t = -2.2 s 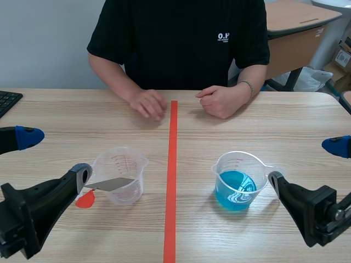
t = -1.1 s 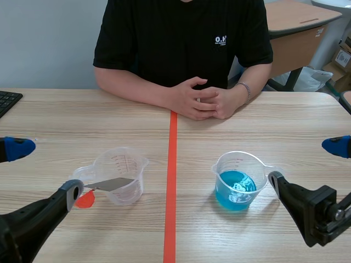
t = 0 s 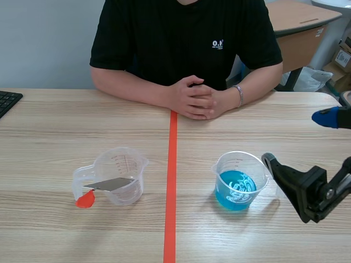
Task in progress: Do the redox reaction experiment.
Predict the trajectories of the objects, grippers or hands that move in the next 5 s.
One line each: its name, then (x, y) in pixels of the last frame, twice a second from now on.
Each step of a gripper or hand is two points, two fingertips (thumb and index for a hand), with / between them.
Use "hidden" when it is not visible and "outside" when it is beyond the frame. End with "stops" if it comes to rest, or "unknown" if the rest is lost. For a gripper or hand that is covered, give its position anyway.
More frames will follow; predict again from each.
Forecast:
metal plate with red clip: (104, 188) (104, 188) (104, 188) (104, 188) (104, 188) (104, 188) (104, 189) (105, 186) (112, 164) (122, 132) (132, 95)
hand on the left: (203, 81)/(212, 91) (204, 77)/(212, 83) (202, 74)/(205, 82) stops
robot's right gripper: (267, 154)/(313, 116) (201, 173)/(233, 116) (139, 223)/(164, 148) (112, 244)/(132, 165) (82, 252)/(104, 175) (73, 222)/(92, 167) (80, 203)/(86, 186) (83, 194)/(83, 192) (101, 129)/(102, 127) (112, 98)/(114, 96) (123, 49)/(124, 47)

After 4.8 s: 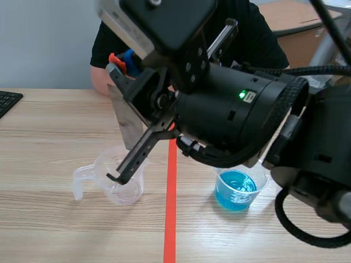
metal plate with red clip: (126, 105) (170, 89) (224, 86) (259, 102) (261, 116) (258, 121) (265, 128) (264, 128) stops
robot's left gripper: outside outside outside outside outside outside (11, 205)/(11, 205) (102, 175)/(102, 175) (171, 154)/(171, 154) (185, 153)/(185, 153) (211, 163)/(211, 163)
robot's right gripper: (114, 64)/(116, 62) (155, 28)/(157, 26) (233, 33)/(234, 31) (283, 52)/(284, 50) (278, 67)/(279, 65) (274, 73)/(275, 71) (287, 83)/(287, 80) stops

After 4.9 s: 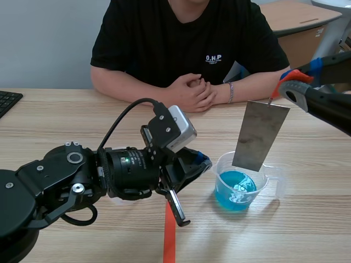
metal plate with red clip: (263, 128) (263, 128) (263, 128) (263, 128) (263, 128) (263, 128) (265, 127) (271, 125) (256, 144) (248, 158) (244, 162)
robot's left gripper: (208, 162)/(208, 162) (215, 160)/(215, 160) (215, 160)/(215, 160) (213, 157)/(213, 157) (192, 157)/(192, 157) (101, 163)/(101, 163) (27, 218)/(27, 218) outside outside stops
robot's right gripper: (286, 82)/(287, 79) (286, 82)/(287, 79) (286, 82)/(287, 79) (286, 82)/(287, 79) (286, 82)/(287, 79) (286, 82)/(287, 80) (290, 79)/(290, 77) (302, 80)/(303, 77) (280, 103)/(280, 101) (262, 127)/(263, 125) (255, 136)/(256, 135)

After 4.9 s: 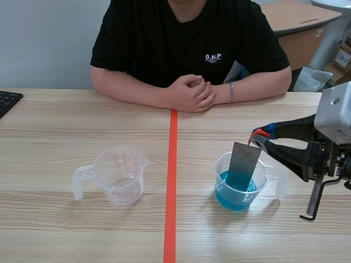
metal plate with red clip: (244, 162) (243, 162) (243, 162) (243, 163) (252, 158) (262, 135) (263, 114) (259, 119) stops
robot's left gripper: outside outside outside outside outside outside outside outside (41, 204)/(41, 204) (117, 159)/(117, 159) (177, 148)/(177, 148)
robot's right gripper: (256, 136)/(256, 135) (255, 136)/(256, 135) (255, 136)/(256, 135) (254, 138)/(255, 137) (268, 128)/(268, 127) (287, 98)/(288, 96) (291, 68)/(292, 66) stops

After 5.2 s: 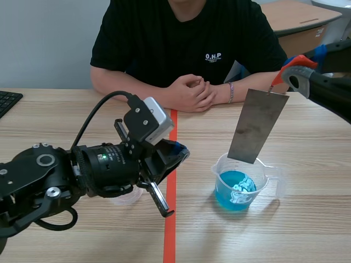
metal plate with red clip: (261, 117) (261, 117) (261, 117) (261, 117) (261, 117) (261, 117) (263, 122) (256, 140) (245, 162) stops
robot's left gripper: (185, 152)/(185, 152) (209, 146)/(209, 146) (210, 146)/(210, 146) (210, 146)/(210, 146) (205, 148)/(205, 148) (164, 160)/(164, 160) (75, 202)/(75, 202) outside outside stops
robot's right gripper: (290, 67)/(290, 65) (290, 67)/(290, 65) (290, 67)/(290, 65) (290, 67)/(290, 65) (290, 67)/(290, 65) (290, 67)/(290, 65) (292, 76)/(293, 74) (276, 104)/(277, 102) (257, 132)/(258, 131) (253, 132)/(253, 130) (253, 132)/(253, 131)

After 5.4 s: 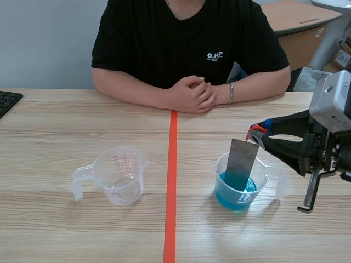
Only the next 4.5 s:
metal plate with red clip: (241, 160) (248, 147) (254, 133) (260, 120) (264, 116) (268, 112) stops
robot's left gripper: outside outside outside outside outside outside (81, 167)/(81, 167) (171, 139)/(171, 139) (196, 143)/(196, 143) (216, 144)/(216, 144)
robot's right gripper: (253, 132)/(253, 131) (257, 126)/(257, 124) (274, 101)/(275, 99) (291, 73)/(291, 70) (306, 55)/(307, 52) stops

